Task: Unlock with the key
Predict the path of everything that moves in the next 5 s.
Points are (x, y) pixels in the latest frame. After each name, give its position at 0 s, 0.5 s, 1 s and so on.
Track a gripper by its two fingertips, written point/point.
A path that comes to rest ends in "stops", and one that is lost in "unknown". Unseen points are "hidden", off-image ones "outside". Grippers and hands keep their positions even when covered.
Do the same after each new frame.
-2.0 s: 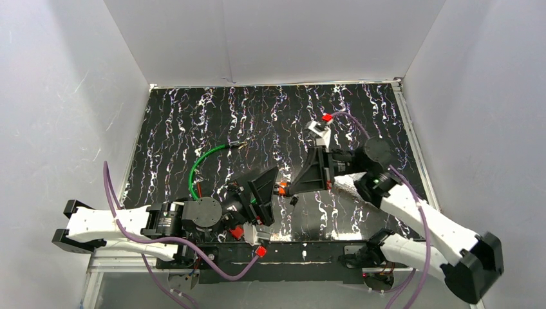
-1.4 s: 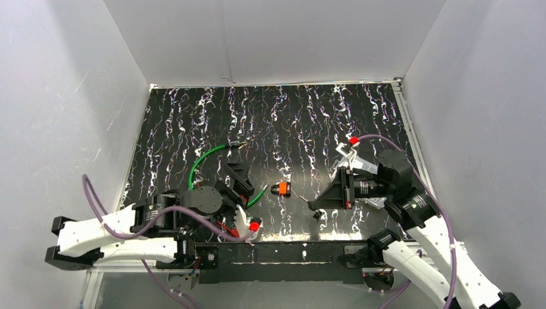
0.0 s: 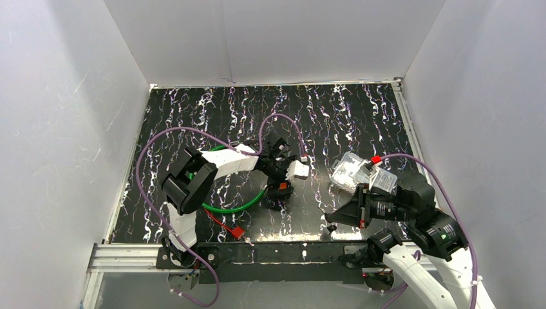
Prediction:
orange and black padlock: (282, 188) (279, 185) (280, 180) (265, 196) (280, 198) (281, 193) (279, 188) (279, 185) (280, 186) stops
black-headed keys on a ring: (328, 221) (330, 224) (329, 225) (321, 218) (317, 213) (313, 209) (309, 205) (307, 202) stops
left gripper: (277, 201)/(281, 187) (279, 195)/(284, 183) (281, 188)/(287, 177) (265, 207)/(276, 195) (278, 207)/(288, 200) (281, 202)/(289, 195) (281, 195)/(289, 188) (281, 192)/(289, 184) (283, 194)/(290, 186) stops
right gripper: (326, 219)/(325, 215) (327, 222)/(326, 218) (325, 223)/(324, 219) (318, 217)/(317, 213) (314, 213)/(313, 208) (310, 208)/(309, 204) (307, 203)/(306, 200) (304, 201)/(303, 197) stops

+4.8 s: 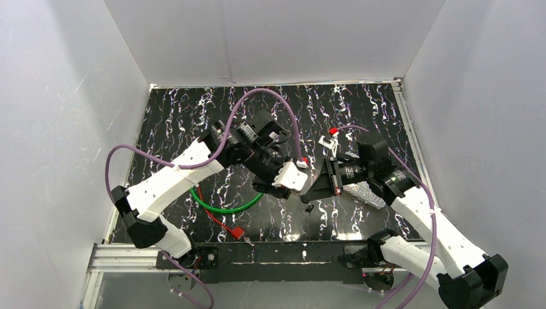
orange and black padlock: (282, 189) (282, 189) (282, 189) (283, 190) hidden hidden hidden hidden hidden hidden (288, 175)
black-headed keys on a ring: (305, 201) (305, 201) (305, 202) (305, 202) (302, 199) (300, 196) (298, 193) (297, 191) (299, 190) (302, 189) (303, 188)
left gripper: (285, 197)/(292, 188) (287, 197)/(293, 188) (287, 197)/(293, 188) (287, 199)/(293, 189) (285, 198)/(293, 186) (284, 197)/(293, 184) (286, 199)/(295, 182) (289, 203)/(299, 182) (287, 196)/(296, 177) (284, 189)/(293, 172) (285, 188)/(293, 171)
right gripper: (302, 201)/(301, 197) (302, 201)/(301, 197) (302, 201)/(301, 198) (301, 201)/(299, 198) (300, 196)/(298, 193) (299, 191)/(297, 187) (297, 187)/(296, 183) (297, 184)/(296, 180) (299, 185)/(298, 181) stops

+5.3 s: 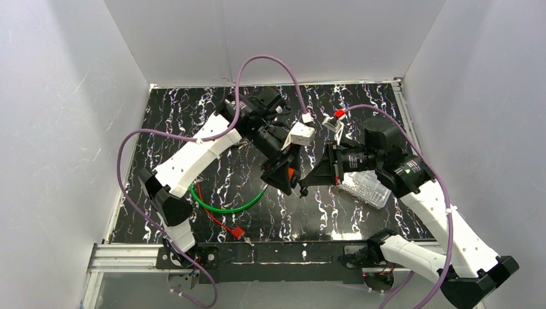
orange and black padlock: (288, 175) (288, 175) hidden hidden hidden (280, 129) (290, 120) (290, 115) (288, 114) (291, 117) (294, 123)
black-headed keys on a ring: (303, 188) (302, 188) (302, 190) (302, 185) (306, 155) hidden hidden (306, 97) (303, 94) (301, 95) (300, 101)
left gripper: (288, 192)/(296, 173) (292, 190)/(298, 177) (290, 190)/(296, 178) (290, 184)/(297, 172) (300, 160)/(302, 148) (296, 123)/(296, 116) (304, 112)/(306, 106) (303, 108)/(308, 101) (302, 107)/(307, 100) (301, 110)/(306, 103) (301, 116)/(305, 109)
right gripper: (301, 185)/(300, 182) (300, 186)/(299, 182) (299, 187)/(298, 184) (300, 180)/(299, 177) (315, 162)/(316, 156) (315, 169)/(322, 161) (296, 151)/(300, 145) (286, 129)/(293, 122) (284, 119)/(291, 114) (287, 123)/(293, 118) (292, 129)/(297, 124)

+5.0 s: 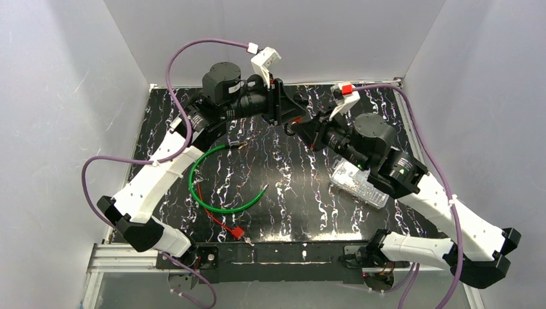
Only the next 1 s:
right gripper: (293, 130)/(297, 125) (299, 142)/(303, 137) (305, 154)/(309, 150)

